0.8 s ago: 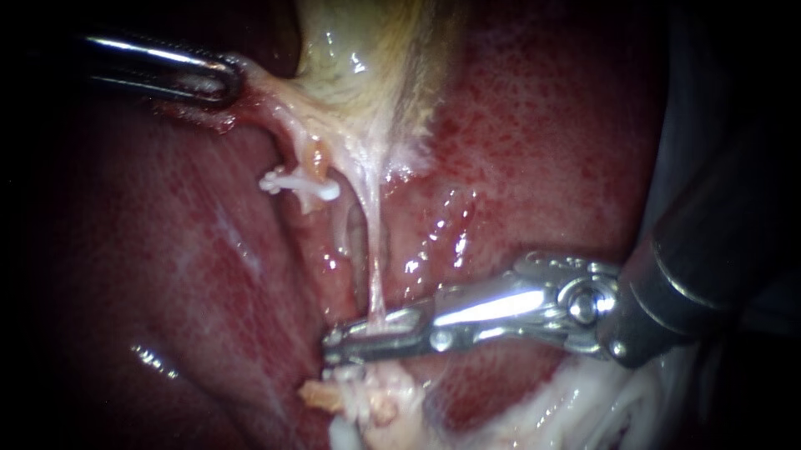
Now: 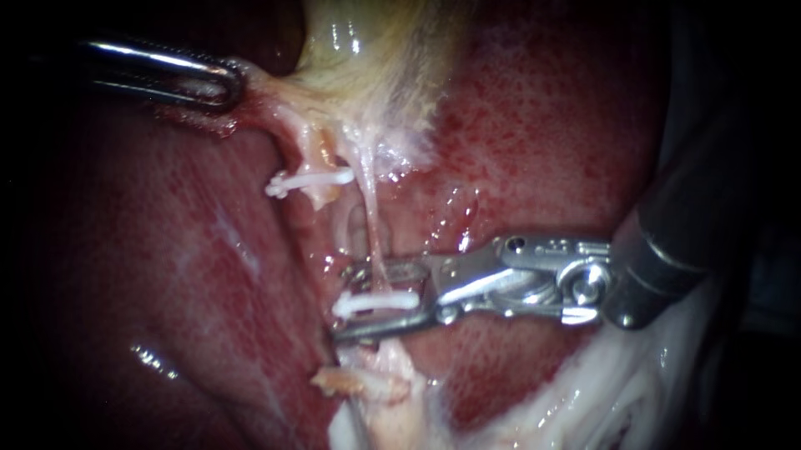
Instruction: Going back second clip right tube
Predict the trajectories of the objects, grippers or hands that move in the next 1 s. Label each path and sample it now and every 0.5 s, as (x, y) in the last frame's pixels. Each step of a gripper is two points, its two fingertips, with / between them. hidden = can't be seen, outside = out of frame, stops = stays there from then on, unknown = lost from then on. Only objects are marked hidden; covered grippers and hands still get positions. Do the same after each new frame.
right gripper: (343, 273)/(334, 337) (422, 238)/(414, 316) (494, 212)/(494, 296)

